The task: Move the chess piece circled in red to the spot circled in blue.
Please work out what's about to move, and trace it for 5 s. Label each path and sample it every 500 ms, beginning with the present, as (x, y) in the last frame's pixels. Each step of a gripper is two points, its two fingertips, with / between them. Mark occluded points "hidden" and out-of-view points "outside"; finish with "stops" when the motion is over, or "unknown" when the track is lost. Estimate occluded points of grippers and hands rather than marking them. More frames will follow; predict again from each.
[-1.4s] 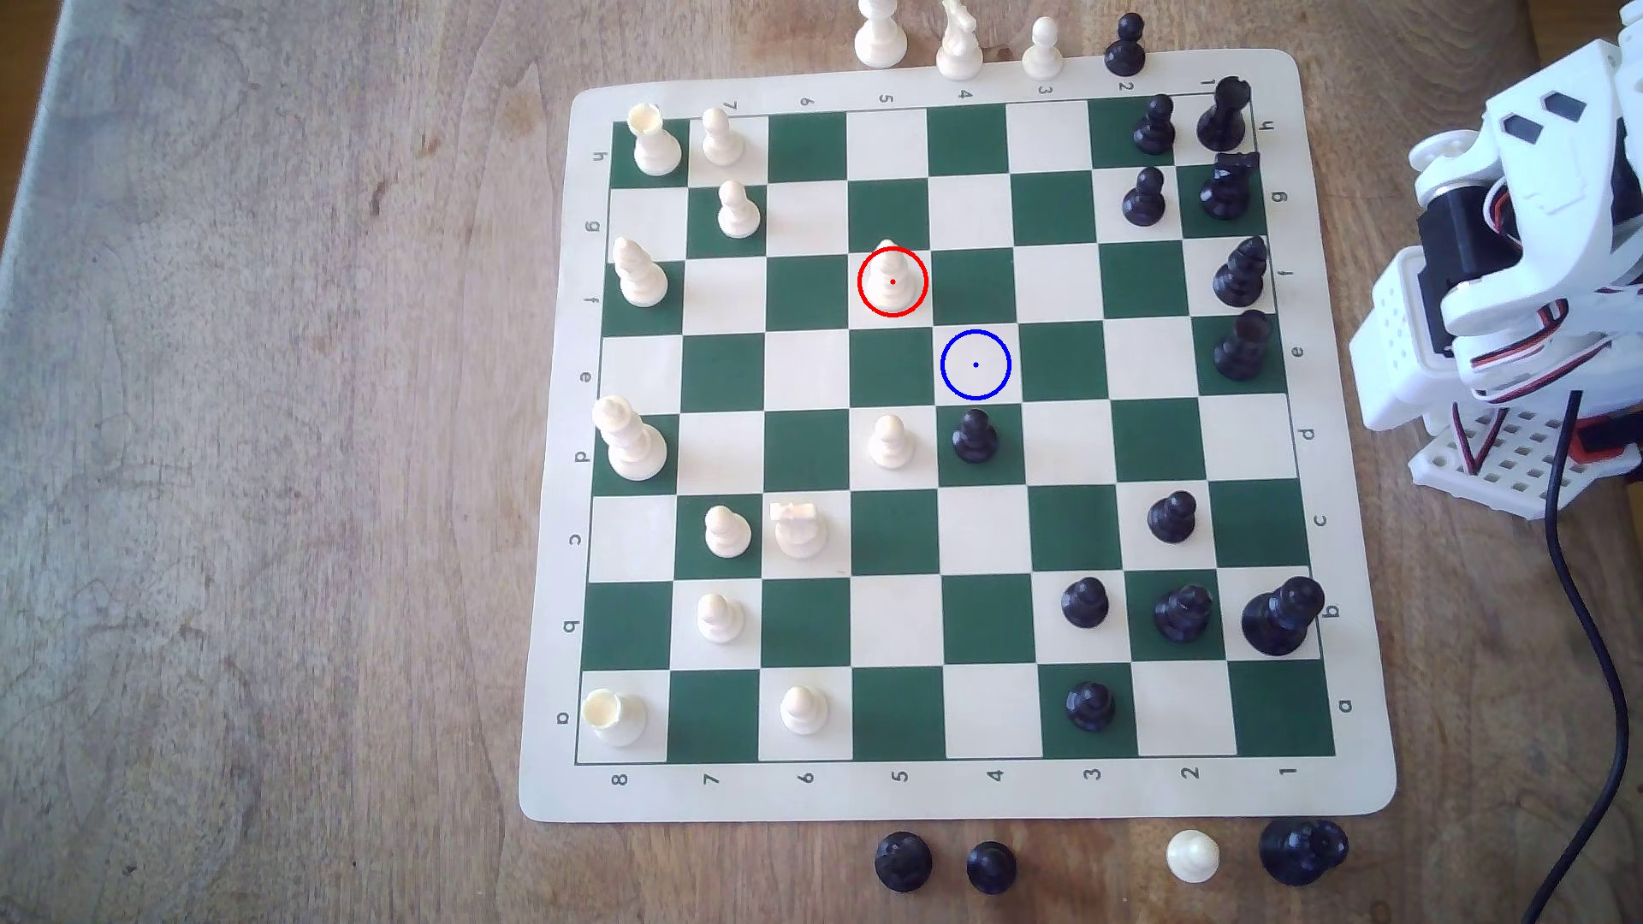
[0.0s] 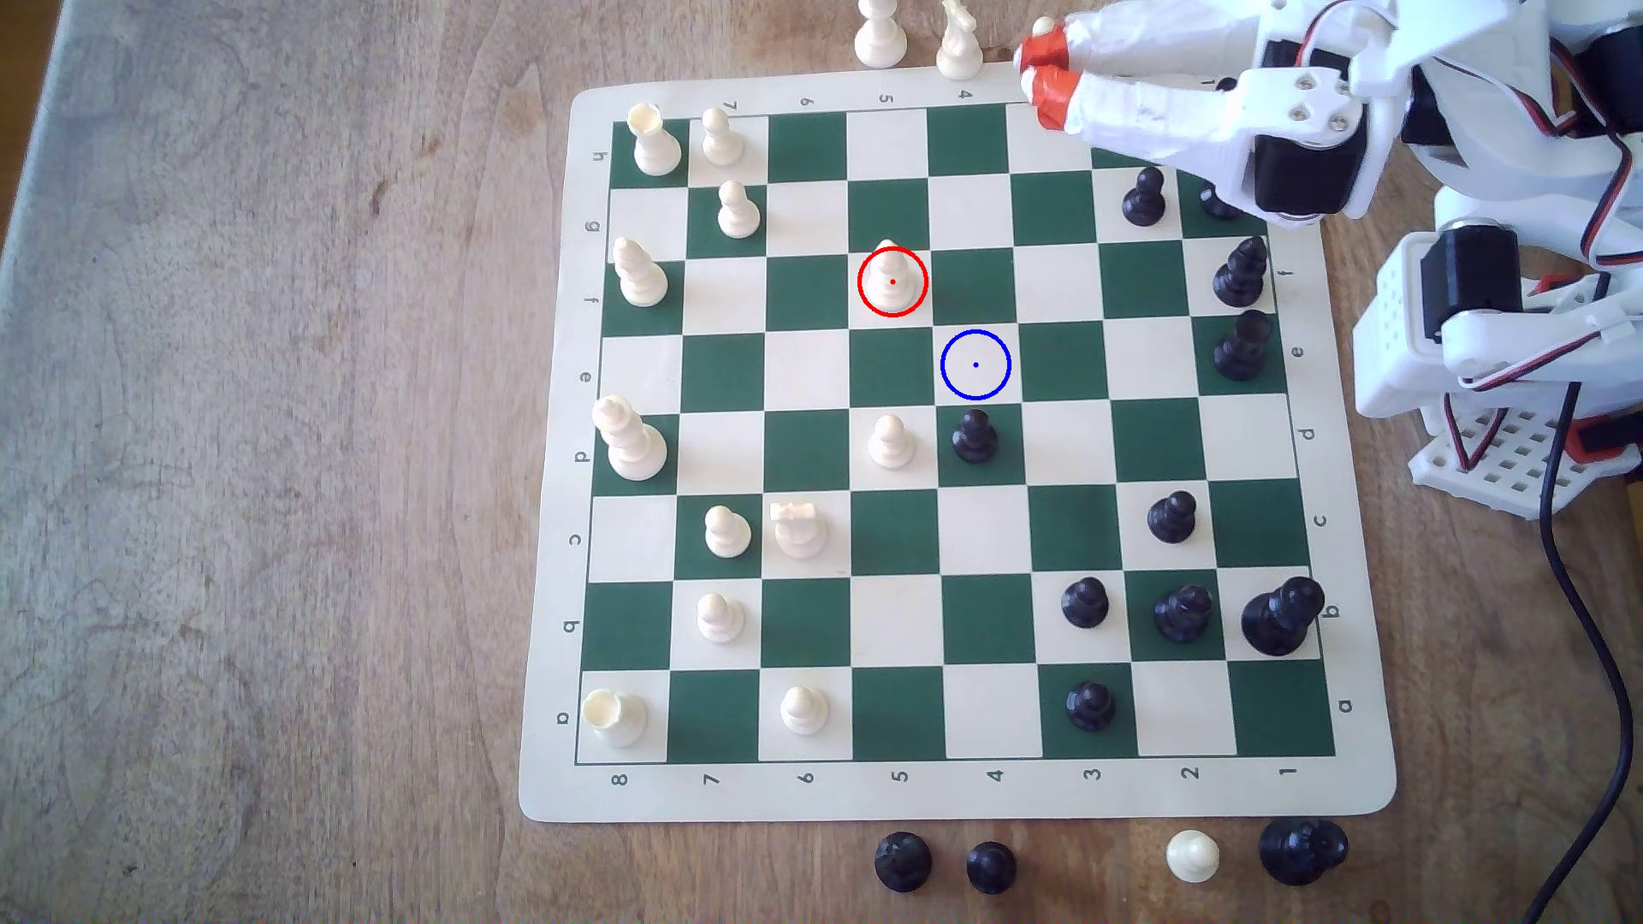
white bishop: (891, 275) (891, 275) (891, 275) (891, 275) (891, 275) (891, 275) (891, 275) (890, 274) (888, 273) (886, 272) (917, 297)
gripper: (995, 138)/(995, 135) (934, 143)/(934, 142) (923, 173)/(938, 145) (890, 218)/(912, 181) (877, 241)/(899, 206) (887, 280)/(906, 247) (868, 287)/(887, 255) (869, 300)/(885, 273) (870, 300)/(881, 280) (865, 295)/(875, 277) (875, 283)/(884, 264)

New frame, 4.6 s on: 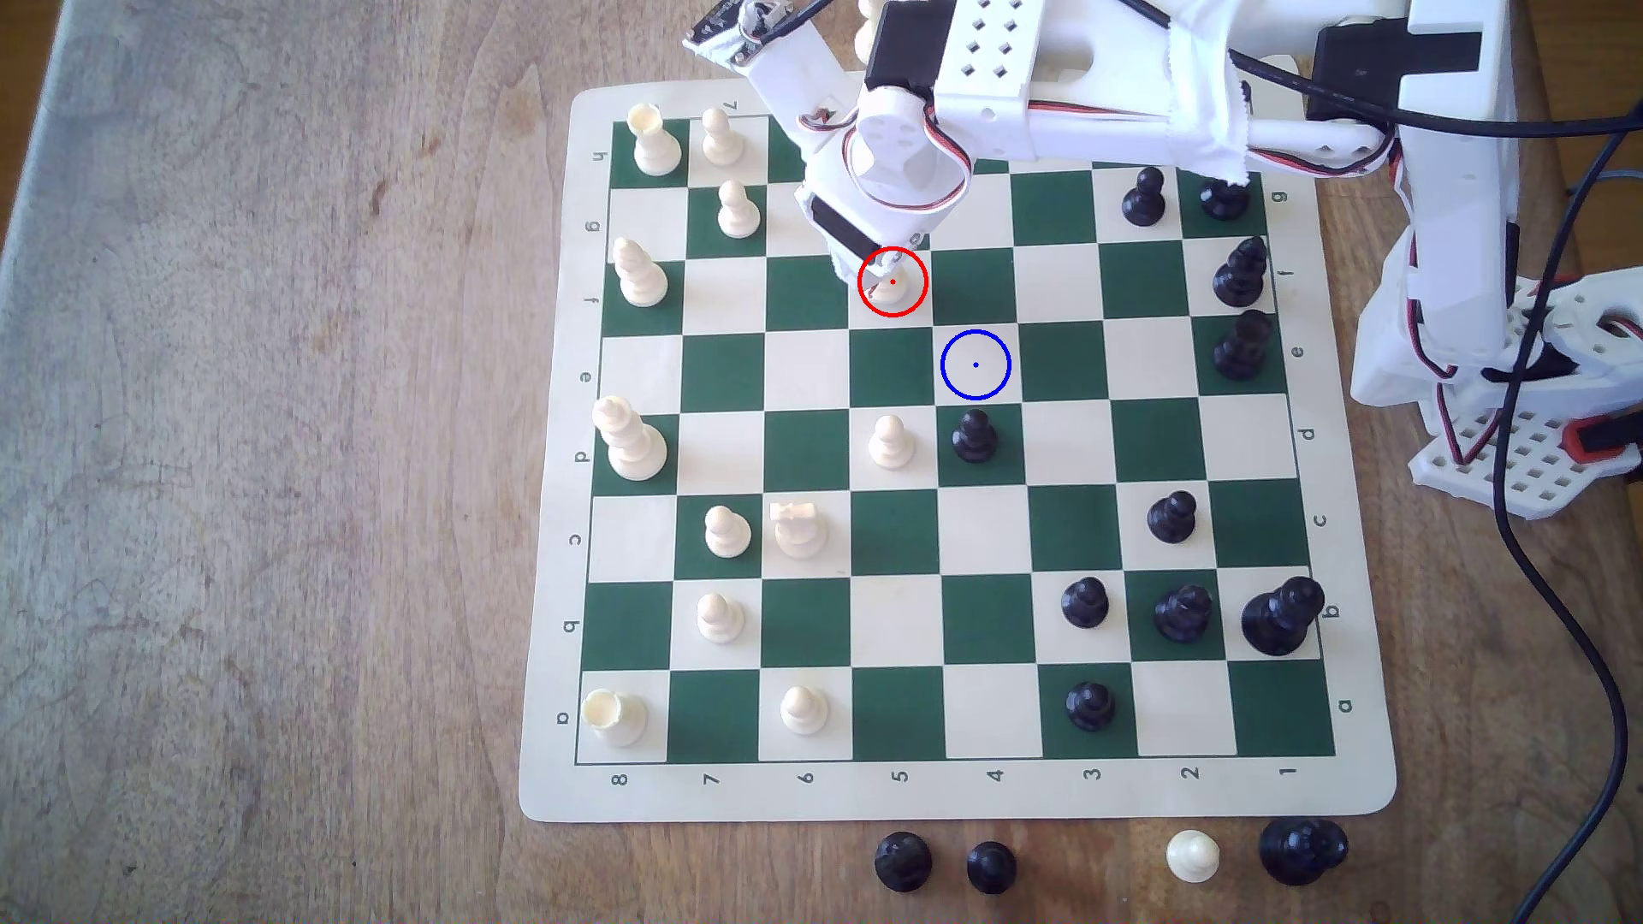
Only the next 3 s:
white bishop: (886, 272) (924, 304) (963, 335) (972, 346) (974, 350) stops
gripper: (864, 293)/(874, 275) (901, 305)/(910, 284) (950, 357)/(956, 337) (941, 361)/(947, 340) (955, 359)/(961, 339) (966, 375)/(971, 355) (966, 377)/(973, 349)

